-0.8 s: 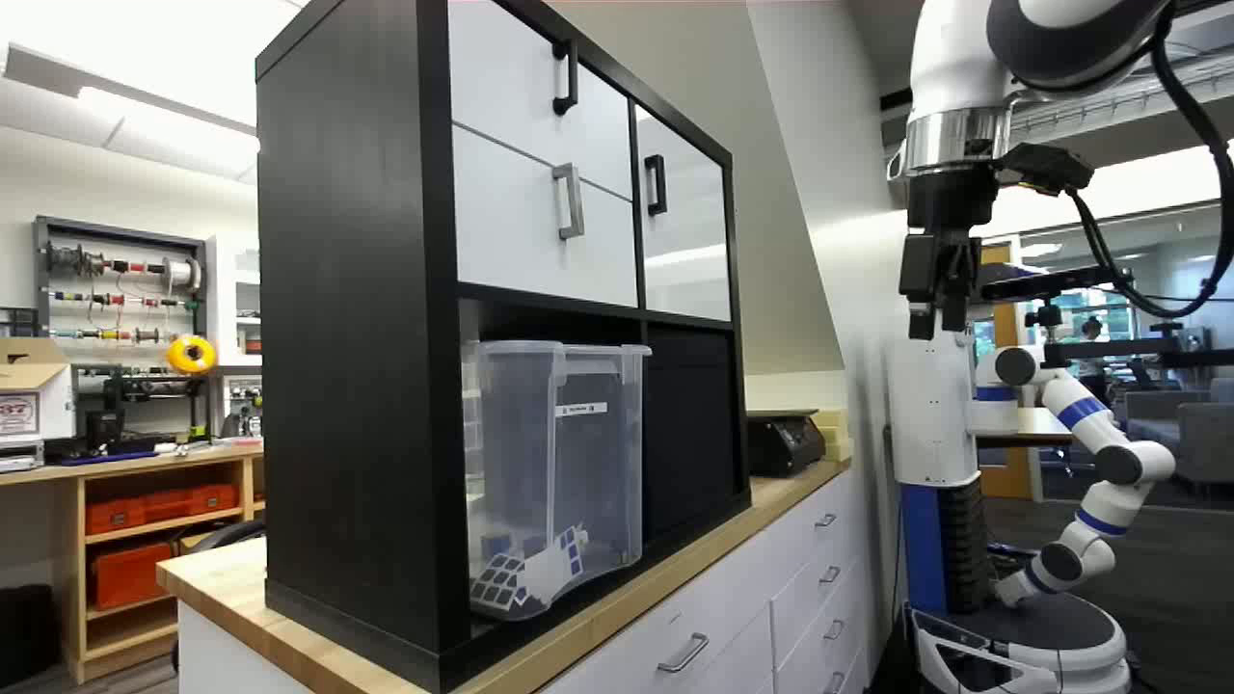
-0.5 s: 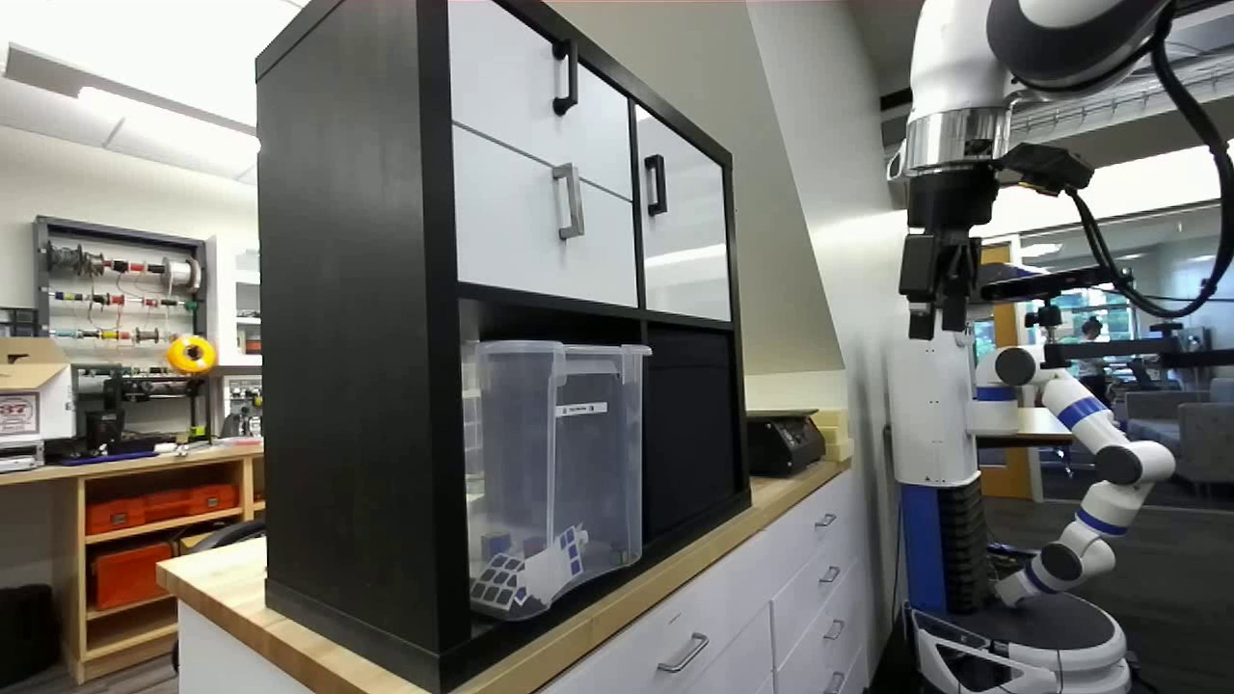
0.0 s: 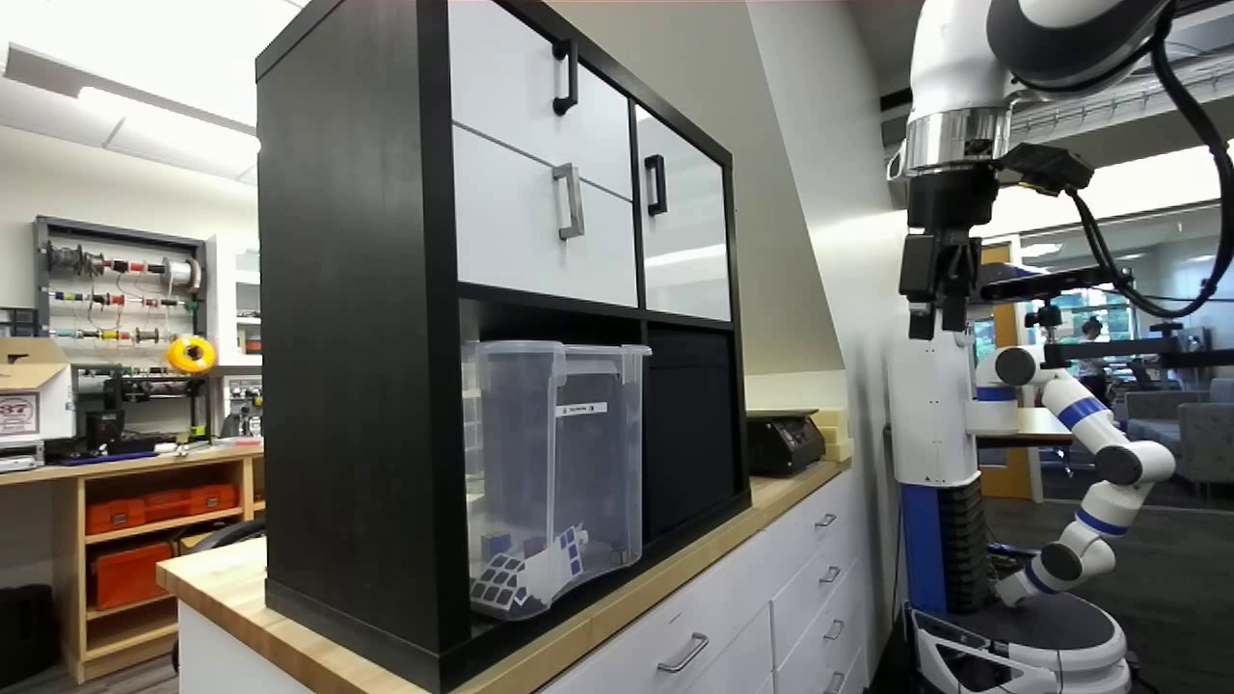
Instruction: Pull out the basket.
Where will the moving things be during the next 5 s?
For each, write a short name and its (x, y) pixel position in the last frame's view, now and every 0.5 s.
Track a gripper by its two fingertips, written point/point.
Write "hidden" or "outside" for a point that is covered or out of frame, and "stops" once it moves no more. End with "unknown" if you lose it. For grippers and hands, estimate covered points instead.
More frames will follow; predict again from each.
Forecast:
gripper: (950, 330)/(921, 339) (950, 331)/(921, 339) (940, 343)/(920, 352) (911, 358)/(910, 369) (843, 367)/(856, 382) (771, 363)/(785, 379) (755, 363)/(767, 379) (754, 365)/(766, 381) (719, 365)/(739, 385) (684, 351)/(705, 378) (659, 341)/(675, 372)

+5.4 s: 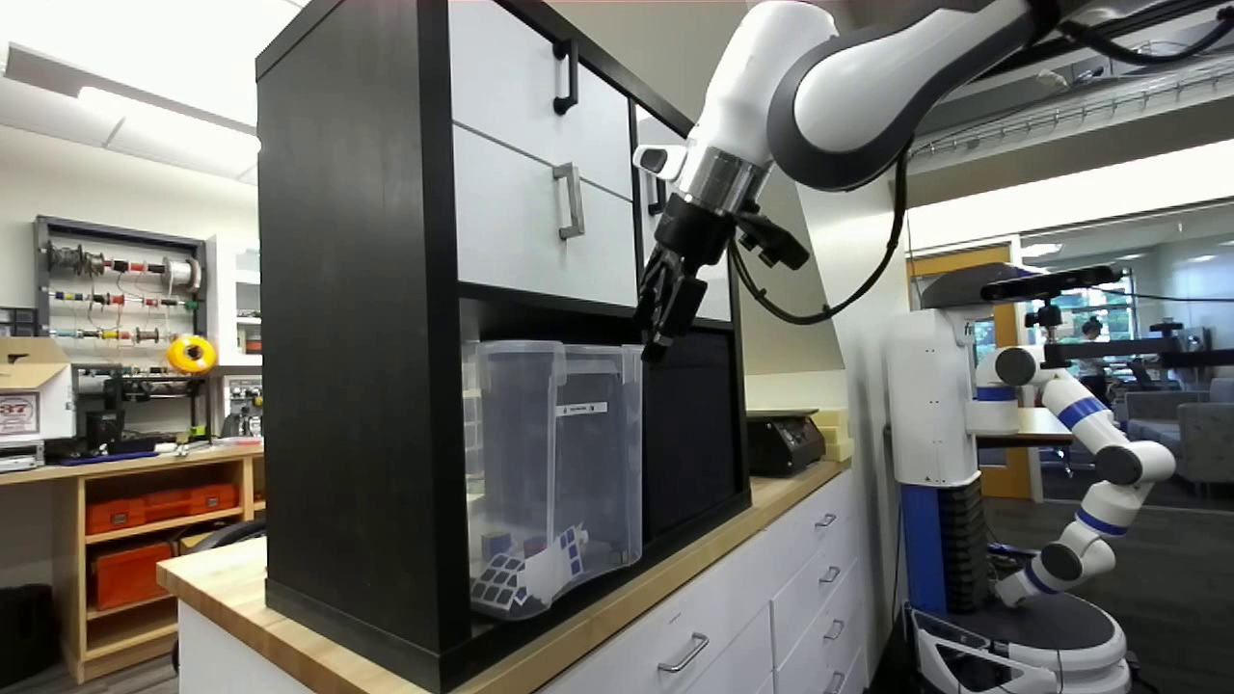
clear plastic basket: (551, 476) (551, 476) (551, 476) (551, 476) (551, 475) (551, 474) (561, 473) (574, 471) (583, 477) stops
gripper: (637, 328)/(649, 360) (621, 331)/(630, 365) (610, 342)/(620, 378) (603, 351)/(614, 386) (598, 355)/(603, 372) (597, 355)/(601, 366) (605, 353)/(610, 364) (639, 348)/(645, 358) (679, 323)/(694, 344) (703, 288)/(732, 325) (770, 288)/(809, 308)

